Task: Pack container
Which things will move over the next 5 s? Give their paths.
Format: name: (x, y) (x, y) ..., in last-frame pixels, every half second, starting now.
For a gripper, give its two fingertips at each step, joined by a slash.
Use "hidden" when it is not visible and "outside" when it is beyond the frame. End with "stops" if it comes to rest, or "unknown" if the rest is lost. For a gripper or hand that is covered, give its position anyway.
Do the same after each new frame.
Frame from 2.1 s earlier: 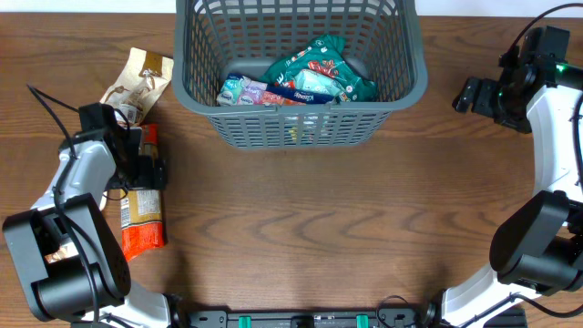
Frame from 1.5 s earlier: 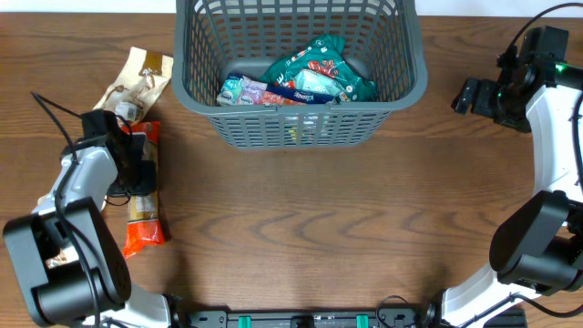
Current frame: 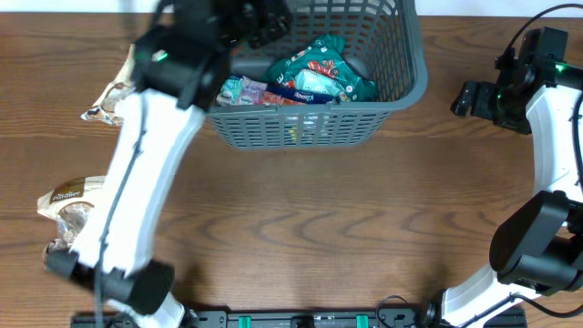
orange spaghetti packet: hidden (293, 38) (283, 66) stops
beige and brown snack pouch: (131, 88) (131, 88) (131, 88) hidden (131, 88) (131, 88) (131, 88) (135, 91) (128, 85) (120, 44) (240, 36)
robot's left gripper: outside (287, 46)/(291, 59) (274, 1)/(293, 49) outside/(141, 33) (39, 38)/(100, 51) (93, 77)/(136, 87) (106, 88)/(145, 99) (127, 96)/(140, 99) (133, 83)/(135, 84) (93, 20)/(96, 21) outside

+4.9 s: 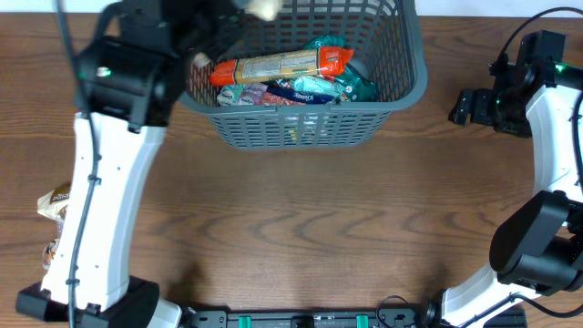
beige and brown snack pouch: (231, 33) (277, 48) (271, 68) stops
beige and brown snack pouch: (75, 225) (75, 225) (75, 225) (75, 225) (75, 225) (75, 225) (75, 225) (75, 225) (75, 225) (80, 225) (94, 219)
robot's left gripper: outside (283, 28)/(290, 41) (262, 20)/(279, 49) (81, 56)/(141, 79) (7, 177)/(78, 169) (44, 217)/(109, 199) (35, 218)/(86, 194) (30, 215)/(84, 206) (38, 219)/(87, 211) (57, 235)/(98, 228) (92, 221)/(95, 220)

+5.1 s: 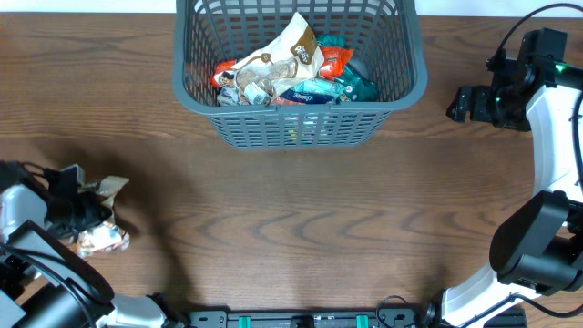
beige and brown snack pouch: (97, 217) (114, 112) (202, 35) (279, 42) (281, 56) (280, 45) stops
robot's left gripper: (95, 215)/(98, 214) (87, 79)/(91, 78) outside (282, 30)/(283, 34) (272, 14)/(291, 60) outside/(189, 18) (55, 61)/(132, 71) (82, 152)/(151, 155) (92, 218)/(158, 218) (101, 229)/(164, 229) (101, 229)/(164, 229)
robot's right gripper: (452, 112)/(496, 120) (452, 113)/(496, 119) (452, 113)/(496, 119) (450, 112)/(494, 119) (451, 108)/(495, 114) (491, 29)/(546, 32) (482, 39)/(543, 41) (487, 114)/(558, 118) (452, 218)/(516, 215) (442, 235)/(504, 231) (444, 240)/(507, 235)

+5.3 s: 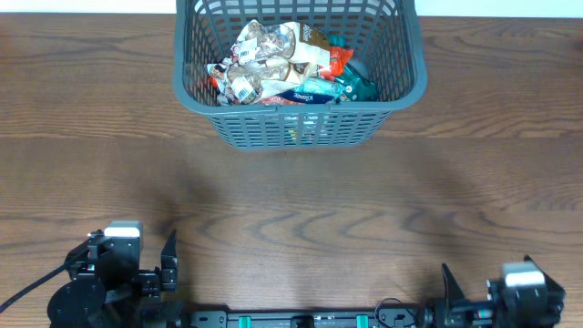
robot's left gripper: (102, 229)/(164, 229) (102, 229)/(164, 229) (102, 229)/(164, 229) (102, 229)/(164, 229) (102, 229)/(164, 229) (102, 229)/(164, 229) (102, 229)/(164, 229) (103, 229)/(165, 230) (136, 186)/(192, 195) (159, 183)/(208, 192) (159, 182)/(208, 192)
robot's right gripper: (450, 265)/(518, 258) (447, 249)/(519, 239) (432, 211)/(494, 203) (445, 181)/(500, 189) (413, 184)/(461, 183) (405, 186)/(455, 181) stops

